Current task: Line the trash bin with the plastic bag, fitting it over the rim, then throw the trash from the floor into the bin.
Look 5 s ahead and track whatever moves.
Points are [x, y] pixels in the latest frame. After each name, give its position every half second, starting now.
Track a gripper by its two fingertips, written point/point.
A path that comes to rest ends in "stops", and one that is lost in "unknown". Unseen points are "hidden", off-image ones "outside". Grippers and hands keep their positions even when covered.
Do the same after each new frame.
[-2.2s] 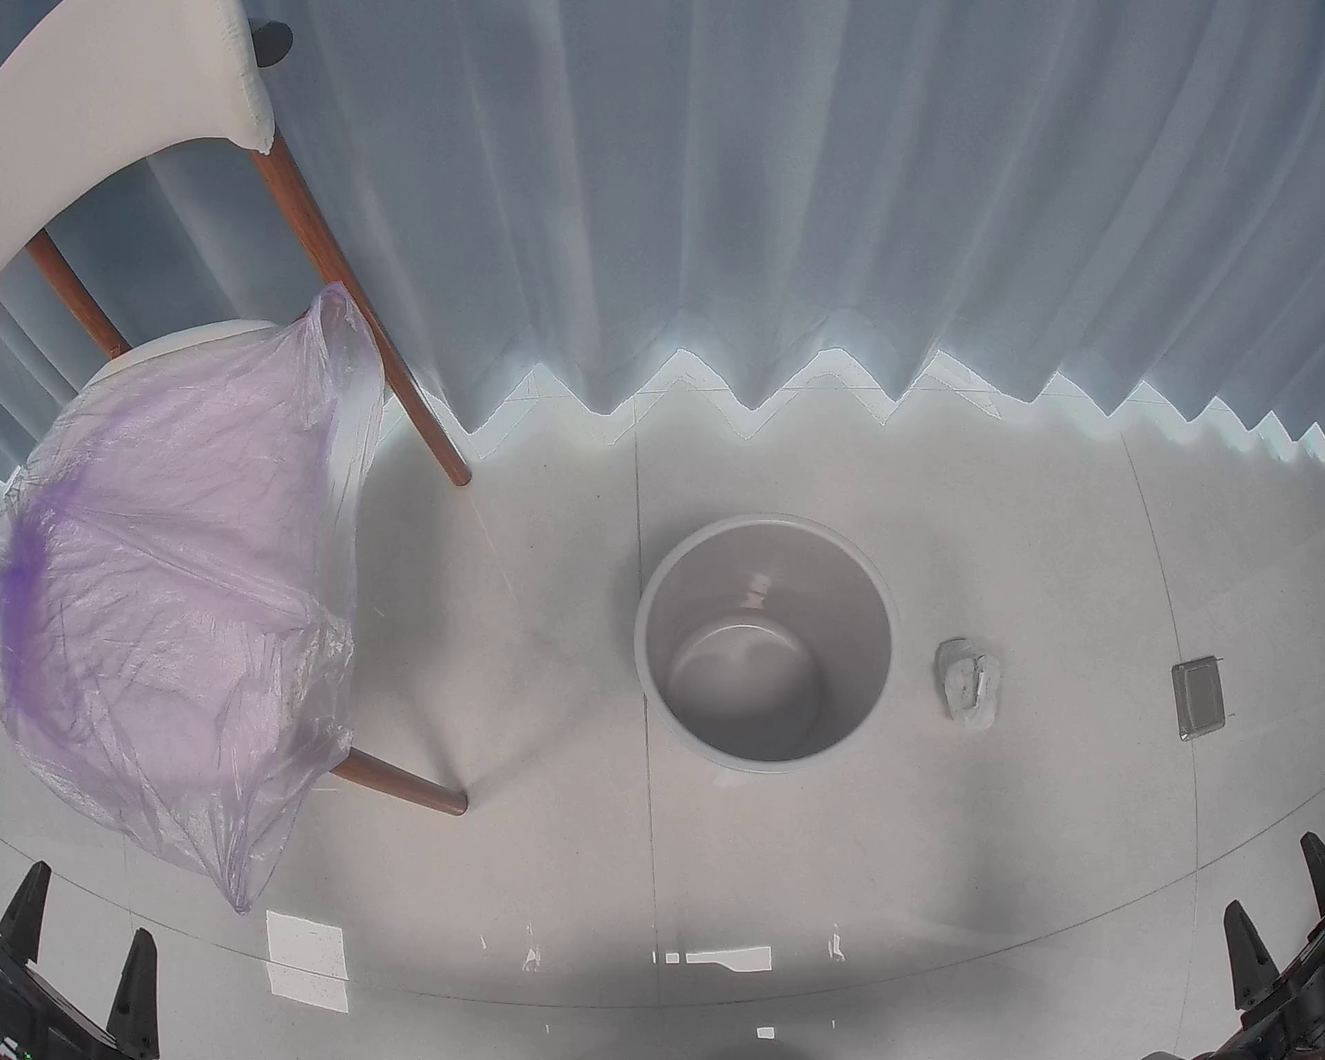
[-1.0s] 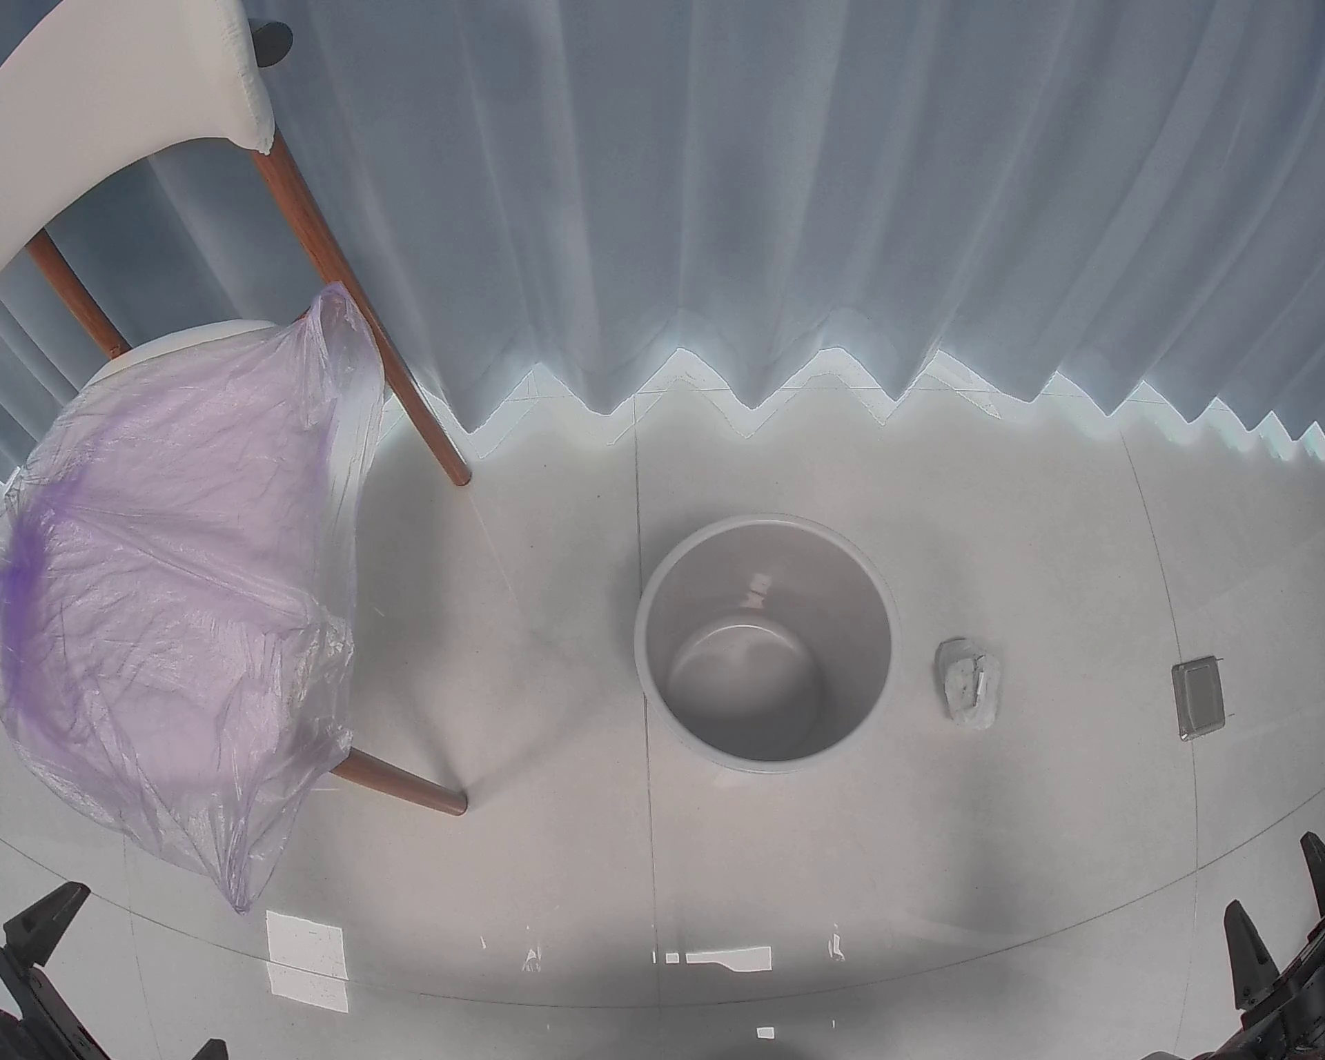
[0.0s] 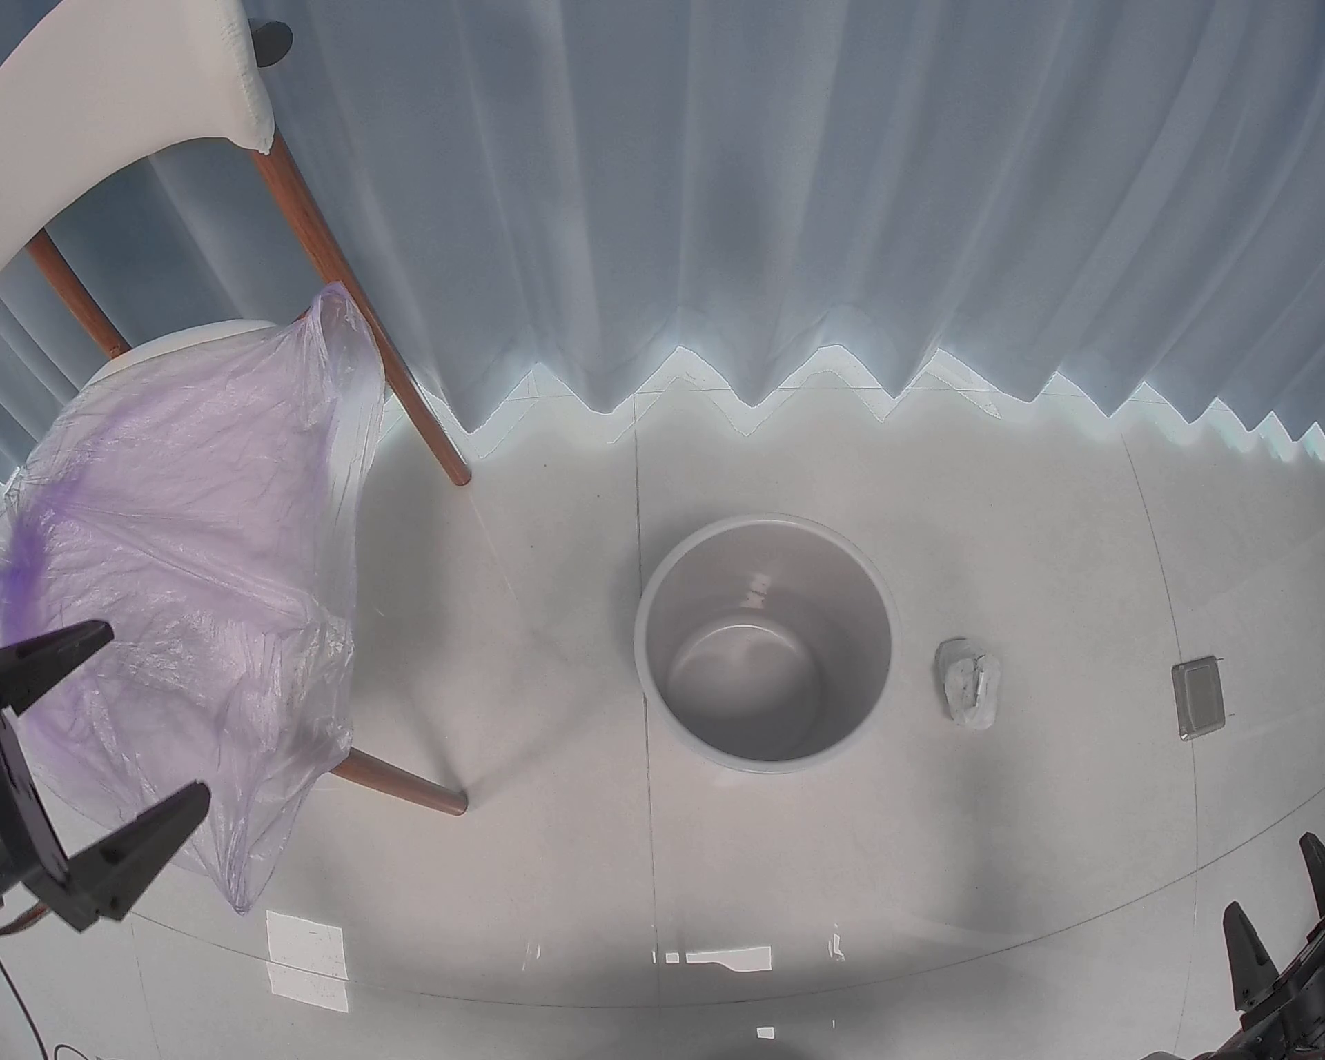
purple plastic bag: [199, 588] [199, 588] [199, 588] [199, 588] [199, 588] [199, 588] [190, 585] [180, 581] [240, 556] [317, 526] [474, 520]
robot's left gripper: [110, 629]/[201, 785] [147, 531]/[259, 621] [200, 499]/[323, 575] [265, 495]/[397, 573] [272, 528]/[399, 604] [264, 529]/[386, 608] [288, 559]/[302, 568] [272, 518]/[278, 521] [308, 410]/[314, 411] [445, 311]/[452, 313] [672, 256]/[681, 257]

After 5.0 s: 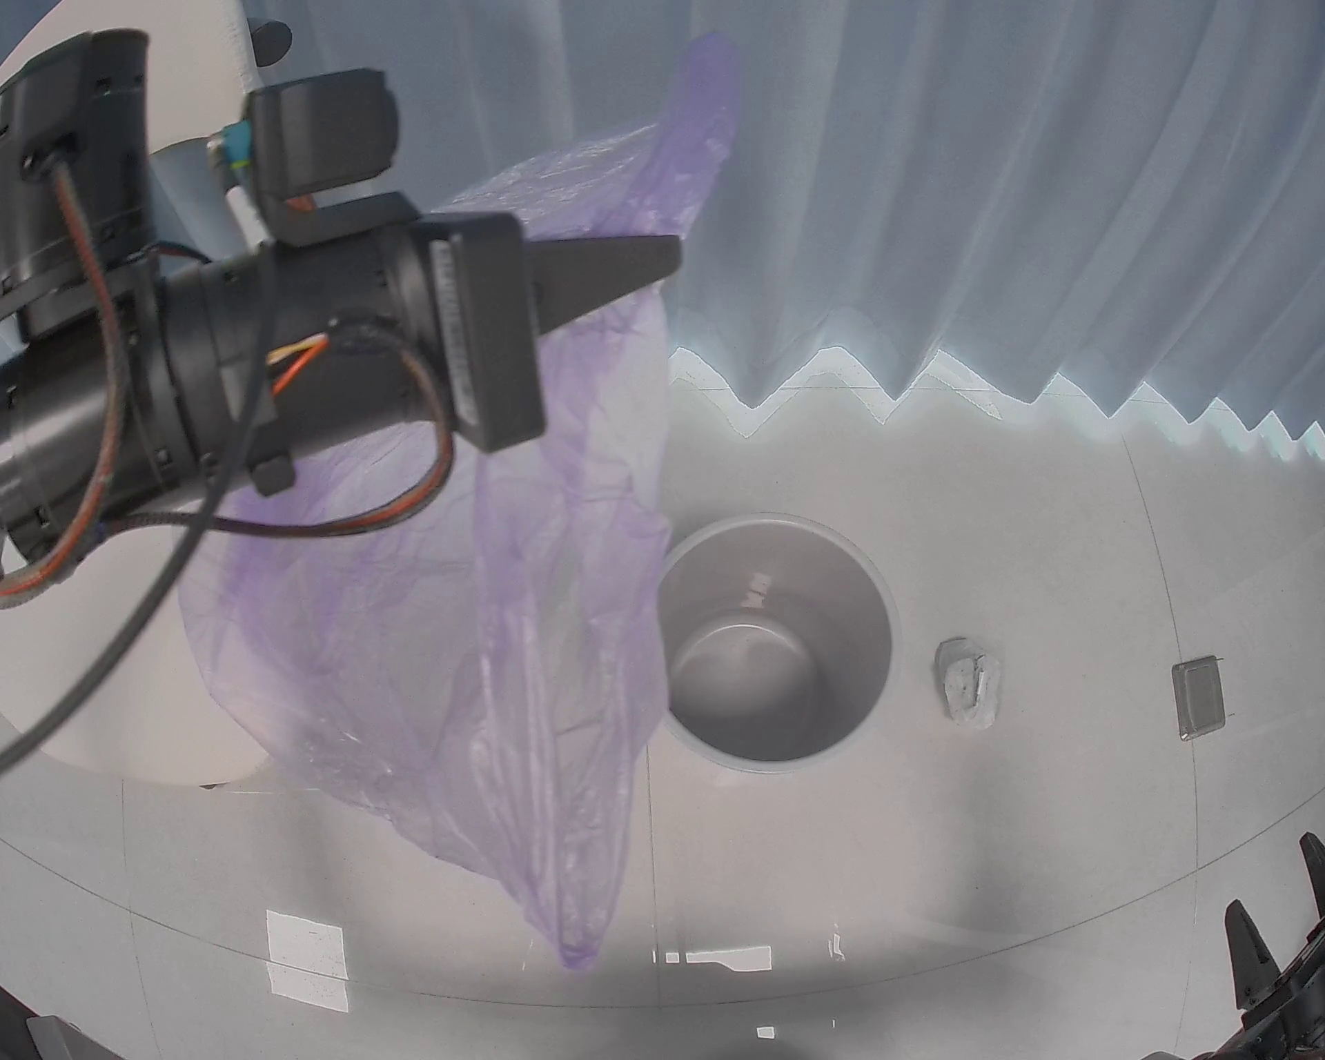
purple plastic bag: [474, 520] [627, 528] [757, 543] [795, 586] [832, 643] [844, 688] [828, 672] [811, 657] [764, 644] [711, 632] [692, 668]
robot's left gripper: [672, 256]/[681, 257] [870, 308]/[879, 310] [898, 400]/[907, 403] [870, 458]/[877, 462] [970, 595]/[978, 600] [977, 631]/[985, 637] [788, 512]/[794, 517] [778, 512]/[784, 517] [776, 471]/[783, 473] [708, 480]/[715, 482] [751, 533]/[759, 536]
robot's right gripper: [1230, 912]/[1298, 847] [1230, 912]/[1298, 846] [1230, 912]/[1298, 847] [1230, 911]/[1298, 846] [1231, 911]/[1298, 847] [1231, 911]/[1298, 847] [1231, 911]/[1298, 846] [1231, 910]/[1298, 846] [1231, 910]/[1299, 846] [1229, 912]/[1298, 847] [1263, 880]/[1310, 813]

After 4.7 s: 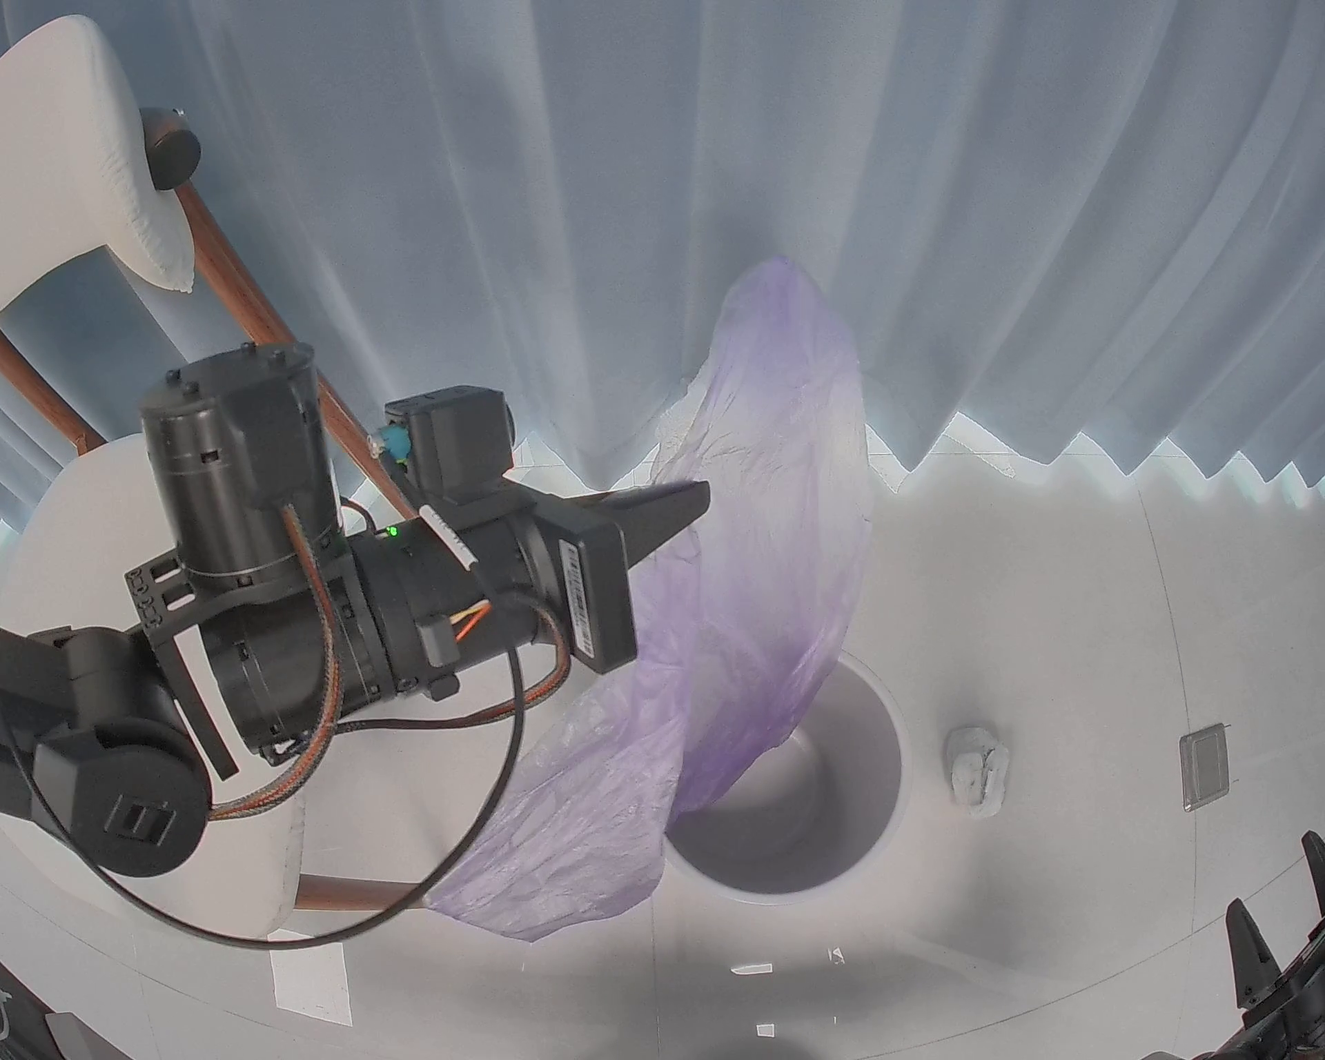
purple plastic bag: [687, 629] [696, 694] [756, 731] [758, 753] [760, 775] [762, 797] [754, 791] [766, 764] [777, 737] [785, 715] [785, 702]
robot's left gripper: [698, 496]/[705, 498] [785, 562]/[793, 566] [852, 657]/[859, 662] [865, 759]/[871, 766] [818, 736]/[824, 742] [784, 690]/[790, 696] [790, 631]/[796, 636] [798, 611]/[804, 616] [787, 594]/[793, 598] [777, 574]/[783, 578] [777, 567]/[782, 570]
robot's right gripper: [1231, 910]/[1300, 845] [1252, 842]/[1285, 796] [1127, 736]/[1178, 740] [1033, 639]/[1092, 657] [994, 618]/[998, 619] [874, 671]/[879, 671] [762, 737]/[767, 736] [880, 704]/[884, 704] [952, 808]/[957, 807] [807, 957]/[812, 953] [658, 952]/[663, 950]

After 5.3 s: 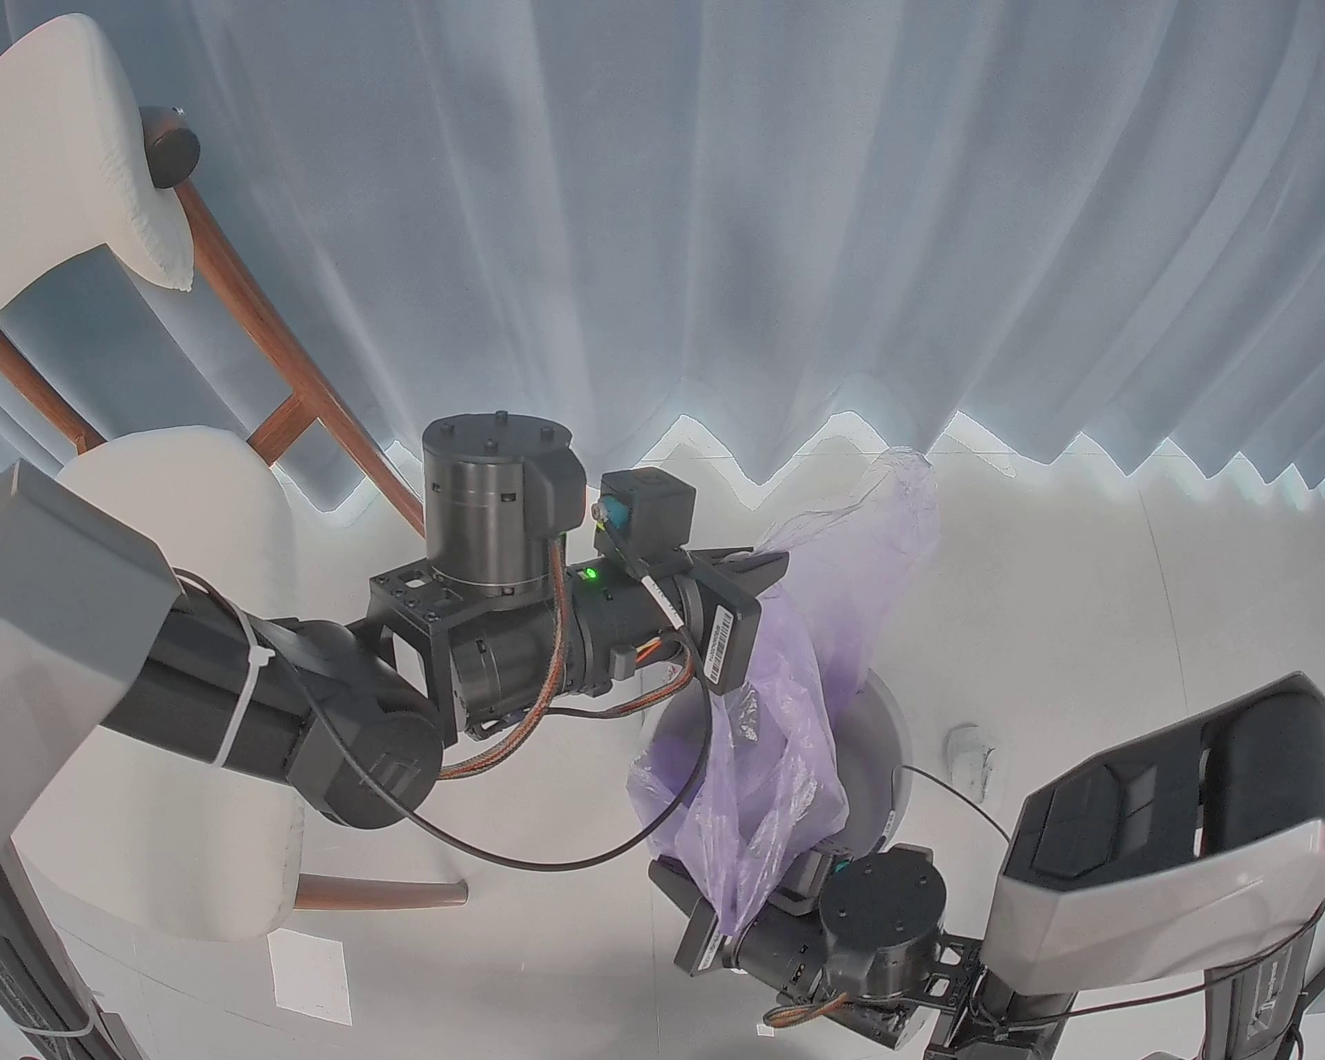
purple plastic bag: [785, 694] [793, 677] [793, 677] [778, 662] [783, 648] [813, 629] [801, 661] [781, 704] [781, 754] [796, 799] [798, 818]
robot's left gripper: [776, 561]/[781, 565] [771, 563]/[777, 566] [755, 561]/[760, 565] [728, 545]/[734, 548] [724, 539]/[730, 542] [741, 552]/[747, 554] [742, 573]/[747, 576] [734, 601]/[739, 605] [757, 706]/[761, 711] [766, 779]/[769, 784] [775, 803]/[778, 809]
robot's right gripper: [654, 875]/[659, 874] [763, 779]/[768, 779] [764, 890]/[769, 889] [601, 991]/[606, 988] [613, 843]/[619, 843] [752, 701]/[757, 702] [759, 815]/[764, 815] [769, 933]/[775, 931] [922, 830]/[925, 830] [907, 679]/[977, 738] [881, 672]/[969, 733]

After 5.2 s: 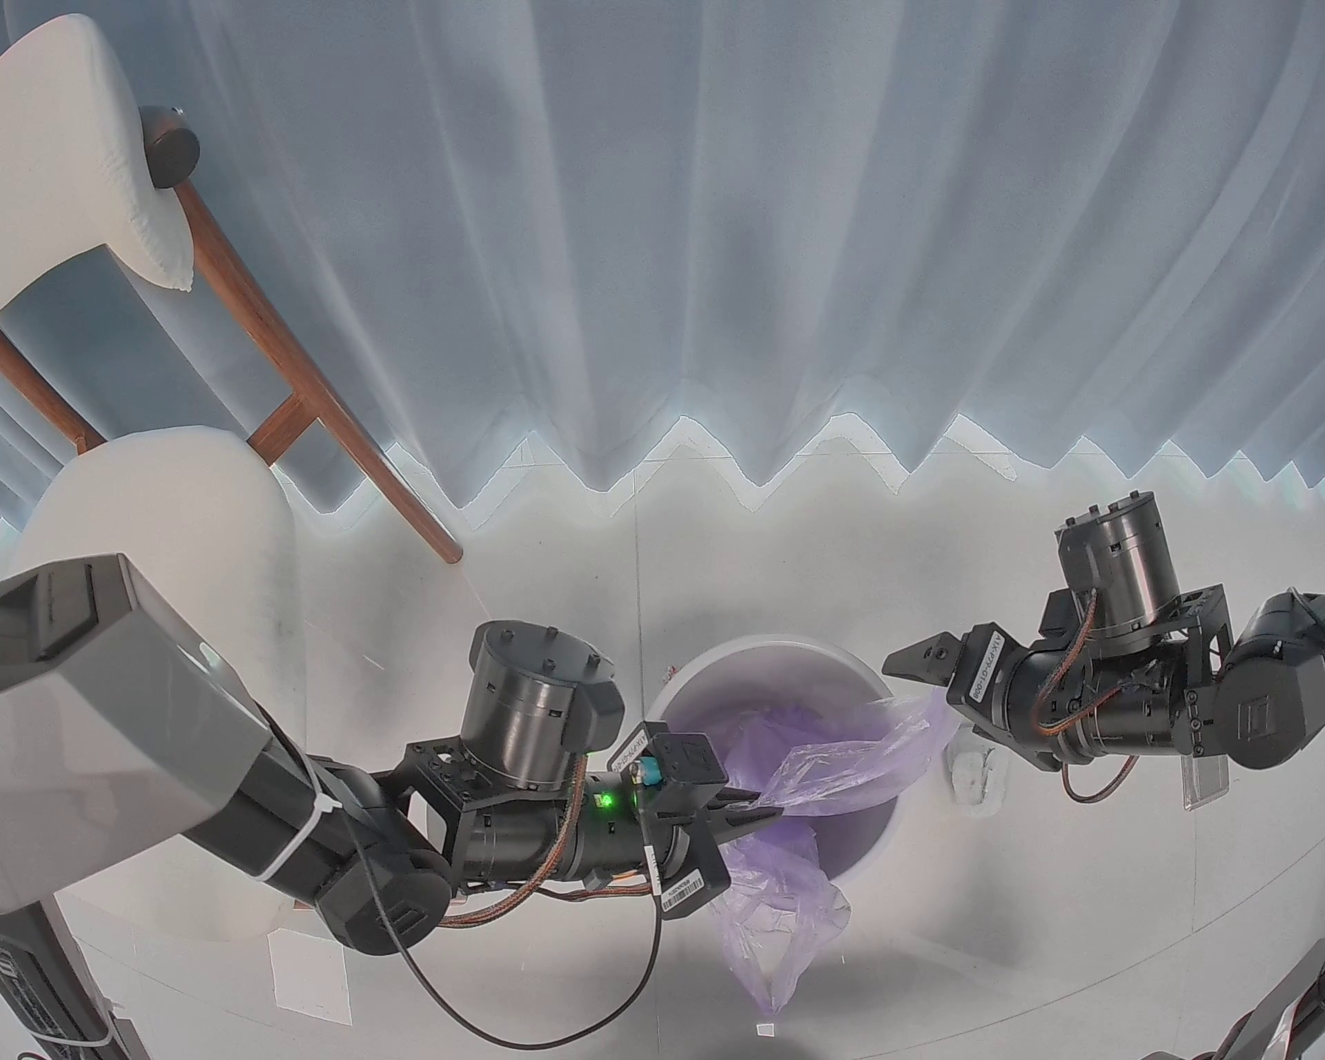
purple plastic bag: [799, 826] [805, 822] [812, 818] [808, 815] [805, 813] [798, 803] [786, 781] [778, 766] [778, 758] [776, 743] [775, 726]
robot's left gripper: [772, 807]/[774, 813] [760, 793]/[763, 799] [754, 781]/[757, 787] [749, 775]/[753, 781] [759, 781]/[762, 787] [727, 711]/[802, 816] [613, 781]/[692, 884] [632, 827]/[730, 896] [642, 821]/[735, 881] [663, 807]/[756, 855] [694, 788]/[700, 789]
robot's right gripper: [888, 678]/[975, 737] [925, 731]/[1014, 783] [931, 788]/[1021, 831] [898, 769]/[988, 809] [933, 754]/[938, 756] [910, 674]/[915, 675] [926, 626]/[931, 628] [929, 620]/[934, 622] [931, 610]/[935, 612] [934, 592]/[938, 594] [940, 592]/[944, 593]

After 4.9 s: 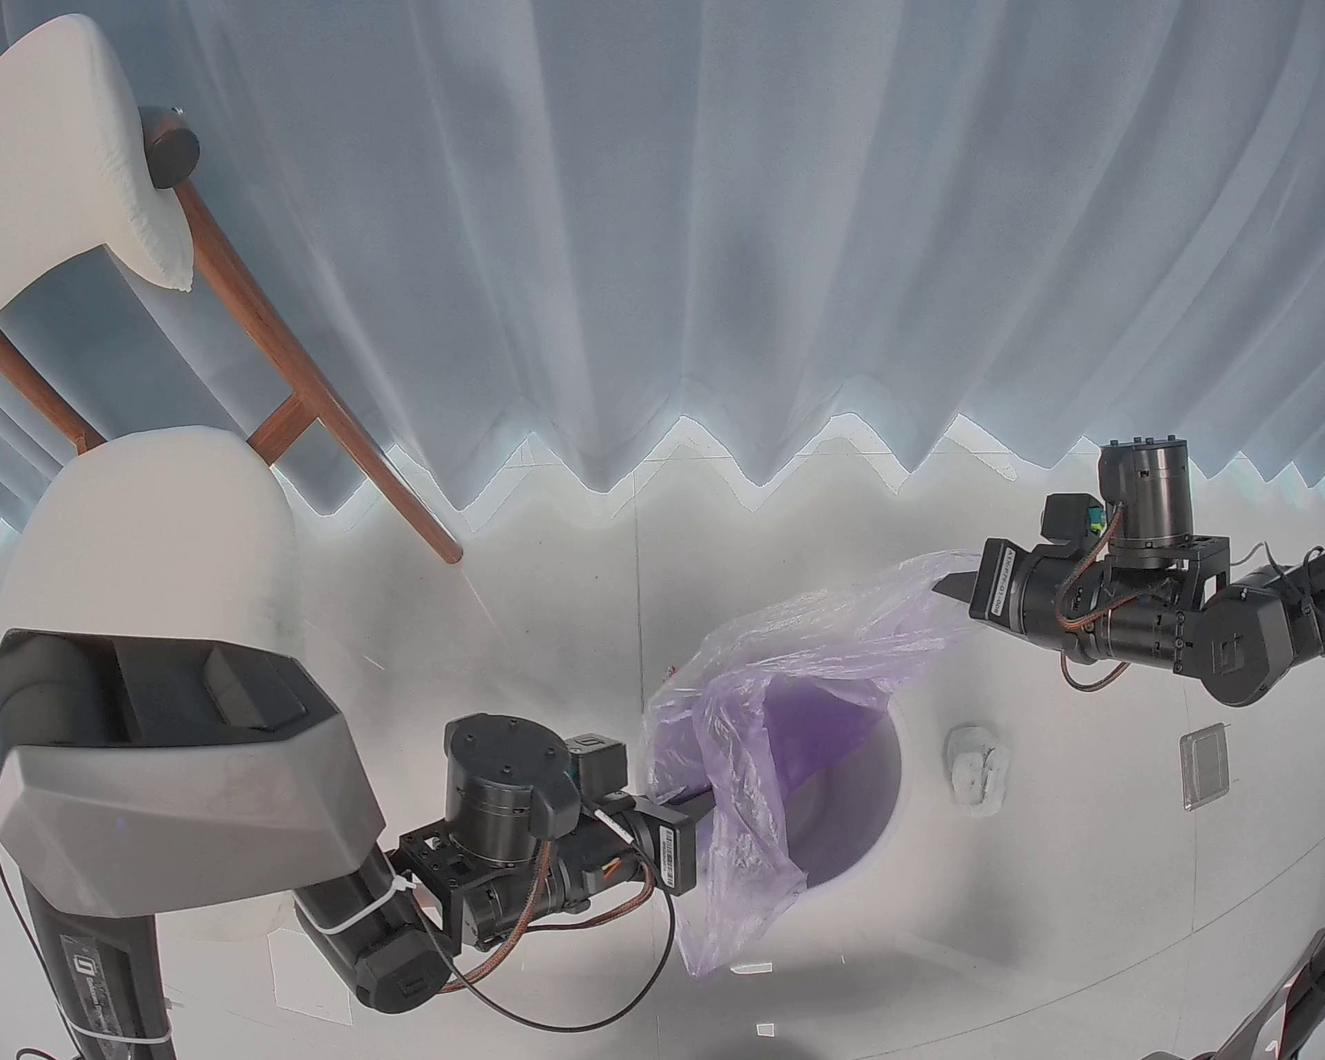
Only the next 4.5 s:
purple plastic bag: [774, 731] [777, 707] [780, 683] [772, 695] [762, 696] [756, 673] [760, 681] [764, 691] [762, 697] [760, 702]
robot's left gripper: [709, 793]/[714, 794] [661, 702]/[666, 701] [695, 614]/[699, 611] [688, 715]/[693, 714] [648, 683]/[652, 681] [630, 655]/[634, 653] [602, 698]/[606, 696] [604, 743]/[608, 742] [609, 767]/[613, 766] [619, 784]/[623, 783]
robot's right gripper: [937, 592]/[941, 594] [951, 591]/[954, 591] [948, 597]/[952, 597] [948, 593]/[952, 593] [919, 579]/[922, 579] [901, 557]/[905, 557] [904, 605]/[908, 605] [914, 626]/[917, 626] [903, 649]/[963, 661] [867, 565]/[928, 613]

